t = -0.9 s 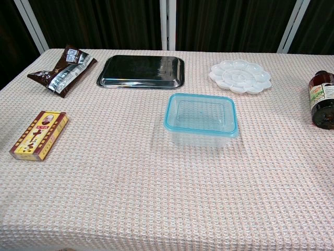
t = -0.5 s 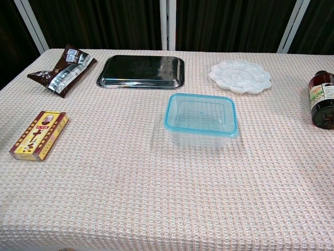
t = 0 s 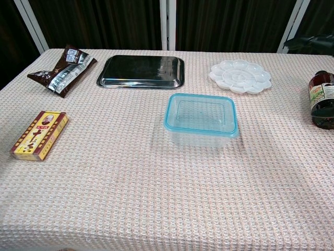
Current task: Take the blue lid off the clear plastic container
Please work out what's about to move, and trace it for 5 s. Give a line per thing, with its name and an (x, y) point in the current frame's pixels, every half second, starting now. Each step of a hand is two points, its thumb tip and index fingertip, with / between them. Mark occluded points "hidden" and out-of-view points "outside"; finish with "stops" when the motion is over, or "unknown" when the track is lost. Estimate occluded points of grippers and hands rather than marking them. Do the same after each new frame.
blue plastic lid: (201, 113) (197, 113) (190, 112) (187, 111) (187, 111) (187, 111) (190, 112) (192, 112) stops
clear plastic container: (200, 121) (196, 120) (189, 119) (186, 118) (186, 118) (187, 118) (189, 119) (190, 119) stops
left robot hand: outside (0, 86)/(29, 30) (79, 109)/(121, 50) (143, 128)/(186, 75) (158, 130)/(192, 86) (163, 133)/(193, 92) (171, 135)/(196, 96) (173, 136)/(197, 97) stops
right robot hand: (312, 113)/(284, 44) (233, 127)/(199, 68) (270, 102)/(240, 36) (323, 79)/(303, 6) (321, 98)/(292, 20) (308, 110)/(280, 40) (270, 132)/(246, 84) (231, 139)/(223, 117) (218, 141)/(213, 121) (217, 140)/(213, 119) (219, 133)/(216, 111)

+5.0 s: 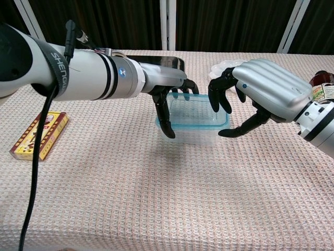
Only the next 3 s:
blue plastic lid: (194, 111) (191, 109) (197, 110) (198, 106) (203, 92) (241, 73) (267, 81)
clear plastic container: (193, 119) (190, 118) (195, 124) stops
left robot hand: (174, 138)/(198, 97) (172, 135)/(195, 95) (172, 141)/(200, 95) (173, 141)/(201, 95) (161, 129)/(189, 83) (115, 101)/(138, 53) (56, 71)/(70, 16)
right robot hand: (219, 133)/(216, 111) (217, 133)/(213, 111) (215, 123)/(212, 103) (210, 107)/(214, 101) (217, 98)/(235, 98) (257, 82)/(275, 81) (280, 87)/(291, 83)

